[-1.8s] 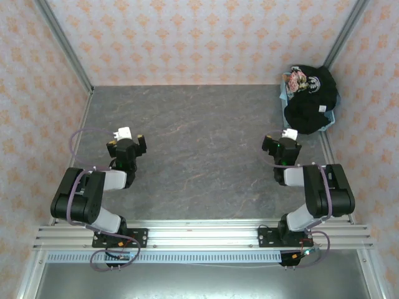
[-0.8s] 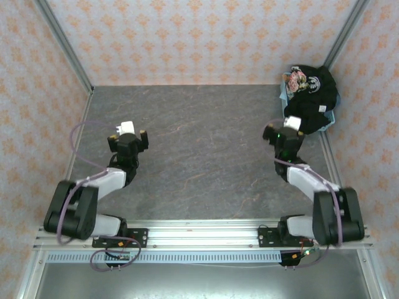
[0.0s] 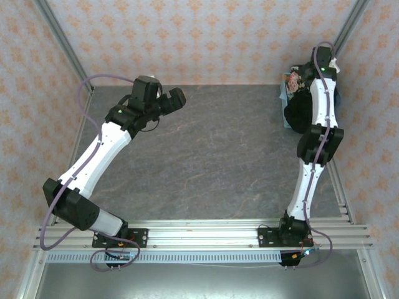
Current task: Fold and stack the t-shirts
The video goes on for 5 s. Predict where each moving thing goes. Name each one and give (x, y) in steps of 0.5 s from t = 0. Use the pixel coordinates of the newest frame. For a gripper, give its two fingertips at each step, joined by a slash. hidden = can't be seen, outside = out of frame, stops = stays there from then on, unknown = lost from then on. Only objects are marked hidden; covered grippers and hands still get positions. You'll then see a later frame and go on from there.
black t-shirt with floral print: (310, 99) (308, 99) (245, 121) (194, 149) (194, 150) (193, 150) (192, 150) (174, 155) (156, 161) (157, 164) (161, 164)
robot's left gripper: (159, 106)/(180, 96) (161, 108)/(175, 102) (144, 109)/(160, 102) (137, 135)/(154, 128) (176, 142)/(199, 145) (196, 136)/(211, 146) (200, 132)/(201, 132) (152, 94)/(153, 94) (109, 126)/(109, 126) (112, 127)/(113, 127) (129, 124)/(129, 124)
robot's right gripper: (305, 74)/(318, 91) (305, 75)/(305, 75) (279, 31)/(279, 31) (181, 113)/(195, 116) (235, 134)/(246, 143) (245, 133)/(252, 144) (248, 136)/(255, 147) (240, 127)/(249, 137) (191, 133)/(200, 143) (179, 147)/(188, 157) (176, 161)/(182, 166)

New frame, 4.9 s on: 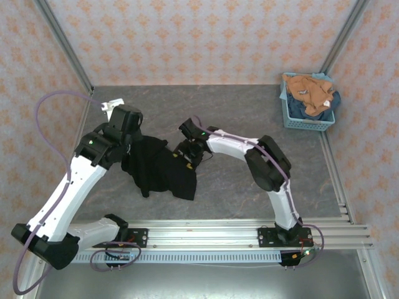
black t-shirt with floral print: (158, 165) (170, 162) (181, 159) (192, 156) (190, 156) (189, 157) (189, 157) (188, 157) (187, 156) stops
robot's left gripper: (125, 125)/(125, 125) (154, 97)/(155, 97) (171, 50)/(171, 50) (158, 104)/(158, 104) (137, 112)/(138, 112) (132, 157)/(148, 149) (142, 169)/(155, 163) (146, 165)/(146, 165) (140, 152)/(141, 152) (139, 166)/(143, 164) (137, 167)/(143, 164)
robot's right gripper: (177, 156)/(187, 165) (210, 135)/(210, 135) (255, 101)/(255, 101) (226, 142)/(238, 152) (241, 137)/(248, 147) (248, 133)/(255, 145) (247, 136)/(254, 148) (248, 143)/(255, 154) (249, 141)/(254, 151) stops

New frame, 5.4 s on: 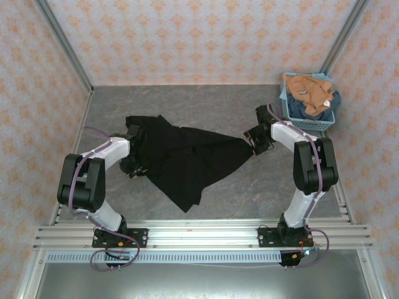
black t-shirt with floral print: (185, 158) (185, 158) (184, 158) (183, 157) (184, 157) (184, 157) (188, 137) (193, 111) (188, 100) (189, 104) (204, 134)
robot's left gripper: (135, 175)/(142, 171) (137, 169)/(137, 169) (132, 148)/(132, 148) (128, 132)/(128, 132) (128, 129)/(128, 128) (127, 124)/(127, 124) (118, 108)/(118, 108) (95, 69)/(95, 69) (50, 37)/(50, 37) outside (144, 99)/(149, 88)
robot's right gripper: (248, 139)/(254, 150) (247, 139)/(254, 150) (247, 138)/(253, 150) (239, 134)/(243, 145) (241, 130)/(244, 142) (240, 139)/(242, 149) (247, 112)/(247, 112) (267, 65)/(267, 65) (308, 55)/(308, 55) (278, 34)/(278, 34) (248, 79)/(255, 88)

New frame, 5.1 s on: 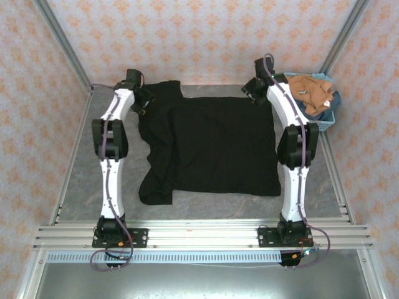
black t-shirt with floral print: (208, 143) (208, 143) (208, 143) (202, 143) (202, 141) (201, 137) (200, 134) (199, 130) stops
robot's left gripper: (144, 110)/(151, 100) (150, 149)/(157, 142) (143, 153)/(146, 151) (123, 139)/(126, 137) (118, 138)/(128, 134) (142, 169)/(149, 164) (137, 158)/(143, 154) (130, 143)/(141, 138) (158, 175)/(168, 174) (163, 174)/(172, 173) (159, 178)/(159, 178)
robot's right gripper: (245, 91)/(253, 100) (251, 145)/(257, 150) (262, 161)/(268, 165) (261, 155)/(268, 159) (262, 142)/(271, 147) (258, 152)/(265, 157) (258, 149)/(264, 153) (256, 137)/(264, 142) (257, 137)/(266, 144) (257, 141)/(265, 148) (262, 145)/(270, 151)

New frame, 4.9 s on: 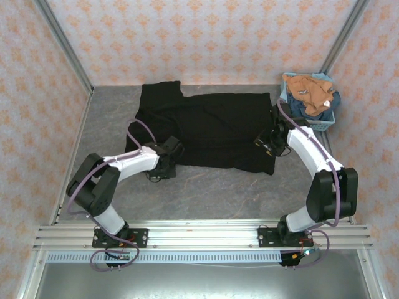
black t-shirt with floral print: (199, 130) (199, 133) (199, 133) (200, 133) (201, 133) (201, 133) (201, 132) (201, 132) (201, 140) stops
robot's left gripper: (164, 175)/(164, 175) (144, 184)/(144, 184) (131, 188)/(131, 188) (115, 178)/(115, 178) (112, 176)/(112, 176) (113, 176)/(113, 176) (113, 176)/(113, 176) (111, 175)/(111, 175) (118, 180)/(118, 180) (134, 186)/(134, 186) (134, 161)/(134, 161)
robot's right gripper: (260, 144)/(268, 151) (270, 166)/(276, 174) (269, 174)/(273, 181) (271, 171)/(273, 176) (285, 171)/(285, 171) (269, 179)/(272, 185) (268, 180)/(270, 184) (284, 170)/(284, 170) (287, 185)/(287, 185) stops

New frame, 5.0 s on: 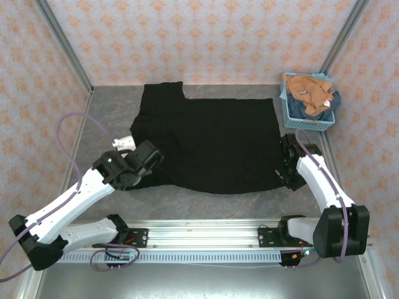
black t-shirt with floral print: (202, 141) (203, 136) (202, 139) (201, 142) (201, 139) (203, 132) stops
robot's left gripper: (134, 164)/(134, 164) (131, 142)/(131, 142) (157, 202)/(157, 202) (135, 208)/(135, 208) (133, 203)/(133, 203) (130, 139)/(130, 139) (138, 121)/(138, 121) (147, 111)/(148, 111) (129, 127)/(143, 125) (128, 179)/(139, 169) (134, 173)/(142, 166)
robot's right gripper: (288, 184)/(288, 184) (288, 172)/(288, 172) (287, 179)/(287, 179) (286, 181)/(286, 181) (285, 180)/(285, 180) (288, 155)/(288, 155) (284, 149)/(284, 149) (281, 145)/(281, 145) (284, 143)/(291, 150) (280, 166)/(284, 171) (279, 167)/(282, 171)

